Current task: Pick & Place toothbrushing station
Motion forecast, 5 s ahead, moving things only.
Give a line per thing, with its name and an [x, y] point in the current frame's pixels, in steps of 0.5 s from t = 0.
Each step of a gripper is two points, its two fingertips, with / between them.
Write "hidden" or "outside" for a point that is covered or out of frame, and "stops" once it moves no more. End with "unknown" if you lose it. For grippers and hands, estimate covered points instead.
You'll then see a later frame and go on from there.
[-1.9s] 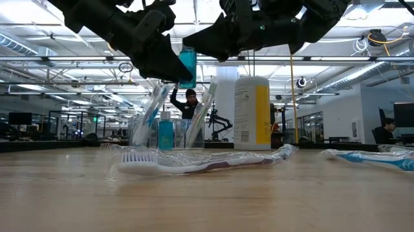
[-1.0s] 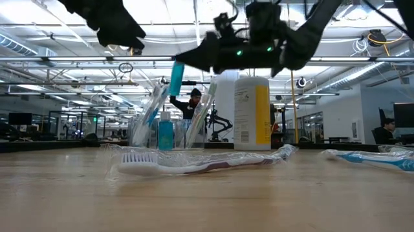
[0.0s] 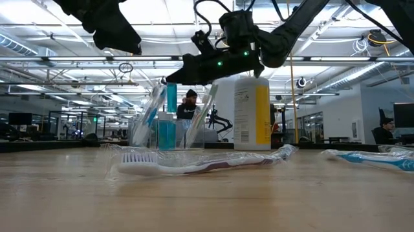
small blue mouthwash bottle: [171, 95] [176, 108] [180, 121] [184, 131] stops
small blue mouthwash bottle: [166, 131] [169, 131] [173, 131] stops
clear plastic organizer: [167, 134] [170, 134] [173, 134] stops
wrapped blue and white toothbrush: [151, 116] [154, 116] [158, 116] stops
wrapped green toothbrush: [201, 115] [204, 116] [207, 117] [210, 118] stops
robot's right gripper: [172, 78]/[175, 79] [175, 88]/[179, 89] [181, 100]/[185, 101] [184, 113]/[188, 113] [185, 92]/[190, 93] [241, 109]/[239, 109] [280, 146]/[283, 146] [281, 134]/[291, 136] [274, 145]/[285, 151] [269, 145]/[280, 150] [267, 150]/[273, 153]

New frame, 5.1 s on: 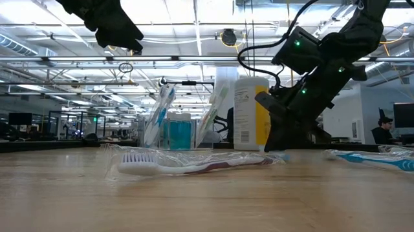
wrapped blue and white toothbrush: [272, 155] [254, 136] [213, 61] [204, 67] [200, 86] [199, 101] [199, 113] [200, 114] [200, 115] [196, 115] [193, 116]
robot's left gripper: [143, 49]/[143, 38] [143, 49]/[143, 38] [146, 44]/[146, 33] [149, 41]/[149, 30] [152, 36]/[152, 26] [150, 40]/[150, 29] [150, 40]/[150, 29] [150, 41]/[149, 30] [149, 41]/[149, 30] [154, 43]/[154, 29] [182, 47]/[179, 19]
robot's right gripper: [267, 151]/[271, 152] [237, 119]/[237, 119] [214, 38]/[214, 38] [213, 43]/[213, 43] [203, 73]/[203, 73] [202, 92]/[202, 92] [200, 94]/[200, 94] [204, 98]/[204, 98] [200, 98]/[204, 95] [218, 80]/[225, 76] [240, 70]/[242, 74]

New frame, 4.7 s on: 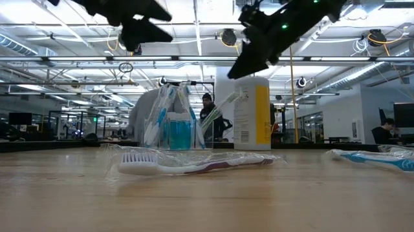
small blue mouthwash bottle: [184, 131] [184, 131] [184, 131] [184, 131] [184, 131] [184, 131] [184, 131] [184, 131] [184, 131] [189, 132] [202, 132]
small blue mouthwash bottle: [175, 131] [175, 131] [175, 131] [175, 131] [175, 131] [175, 131] [175, 131] [175, 131] [175, 131] [181, 132] [195, 132]
clear plastic organizer: [176, 134] [176, 134] [176, 134] [176, 134] [176, 134] [176, 134] [176, 134] [176, 134] [176, 134] [183, 134] [197, 135]
wrapped blue and white toothbrush: [160, 116] [160, 116] [160, 116] [160, 116] [160, 116] [160, 116] [160, 116] [160, 116] [160, 116] [168, 116] [183, 117]
wrapped green toothbrush: [217, 111] [217, 111] [217, 111] [217, 111] [217, 111] [217, 111] [217, 111] [217, 111] [217, 111] [223, 113] [234, 114]
wrapped blue and white toothbrush: [193, 116] [193, 116] [193, 116] [193, 116] [193, 116] [193, 116] [193, 116] [193, 116] [193, 116] [199, 117] [213, 118]
wrapped purple and white toothbrush: [194, 162] [194, 162] [194, 162] [194, 163] [173, 163] [155, 90] [133, 71] [127, 73] [130, 74] [148, 78] [173, 80]
robot's left gripper: [170, 39]/[168, 21] [178, 72]/[178, 46] [155, 171]/[165, 158] [129, 192]/[134, 193] [118, 171]/[118, 172] [125, 57]/[125, 57] [115, 63]/[116, 63] [111, 53]/[112, 52] [121, 56]/[123, 55] [130, 61]/[134, 60] [155, 67]/[158, 64]
robot's right gripper: [229, 76]/[235, 77] [237, 61]/[239, 66] [236, 60]/[240, 67] [236, 51]/[238, 58] [236, 51]/[238, 58] [237, 52]/[239, 58] [235, 53]/[236, 57] [231, 50]/[234, 54] [229, 45]/[231, 48] stops

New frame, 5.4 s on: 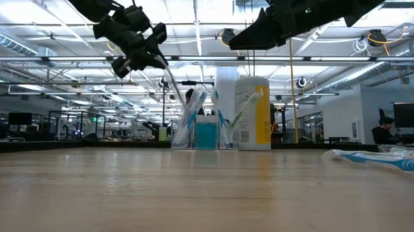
wrapped purple and white toothbrush: [173, 84] [175, 87] [183, 84] [188, 65] [189, 44] [190, 39] [191, 39] [191, 41] [189, 48] [207, 41] [219, 37]
robot's left gripper: [164, 68]/[166, 66] [169, 74]/[172, 72] [175, 69]/[177, 66] [175, 51]/[177, 48] [169, 29]/[171, 25] [173, 22]/[175, 17] [173, 24]/[175, 19] [174, 29]/[175, 23] [177, 44]/[179, 31] [171, 59]/[171, 54] [177, 47]/[176, 42]
robot's right gripper: [229, 44]/[231, 47] [229, 44]/[231, 47] [230, 51]/[232, 53] [228, 46]/[230, 47] [198, 35]/[203, 32] [187, 51]/[192, 45] [190, 48]/[190, 47] [190, 50]/[190, 50] [190, 61]/[190, 60] [188, 38]/[189, 38] [205, 37]/[205, 38]

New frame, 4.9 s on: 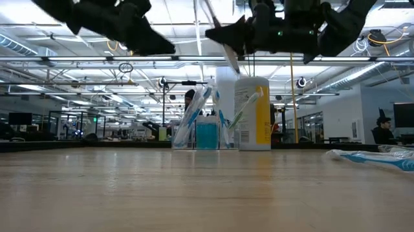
wrapped purple and white toothbrush: [221, 35] [208, 41] [194, 47] [189, 50] [188, 55] [181, 63] [176, 82] [174, 107] [178, 110] stops
robot's left gripper: [174, 54]/[172, 51] [183, 36]/[180, 28] [184, 34]/[180, 26] [183, 27]/[182, 24] [183, 35]/[183, 35] [181, 44]/[181, 43] [178, 61]/[179, 61] [176, 96]/[178, 96] [180, 98]/[181, 98] [178, 100]/[179, 100] [175, 102]/[179, 101]
robot's right gripper: [207, 33]/[207, 33] [195, 42]/[195, 43] [177, 48]/[178, 48] [177, 49]/[177, 50] [177, 56]/[178, 57] [209, 71]/[210, 73] [219, 74]/[220, 77] stops

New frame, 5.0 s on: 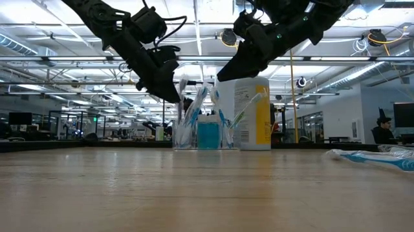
wrapped teal toothbrush: [375, 160] [375, 160] [375, 160] [375, 160] [362, 158] [313, 121] [245, 59] [228, 51] [219, 88] [221, 95] [226, 104]
robot's left gripper: [175, 102]/[179, 101] [166, 83]/[172, 80] [168, 78]/[172, 73] [169, 77]/[172, 72] [173, 73]/[176, 68] [173, 73]/[176, 68] [177, 69]/[179, 63] [181, 63]/[183, 59] [181, 57]/[186, 54] [175, 66]/[179, 64] [175, 66]/[180, 63]
robot's right gripper: [219, 75]/[220, 78] [234, 90]/[235, 94] [279, 105]/[281, 110] [354, 138]/[359, 139] [334, 165]/[339, 167] [305, 152]/[306, 153] [225, 46]/[225, 47] [230, 39]/[230, 39] [218, 71]/[219, 71] [219, 78]/[220, 78] [223, 87]/[223, 87]

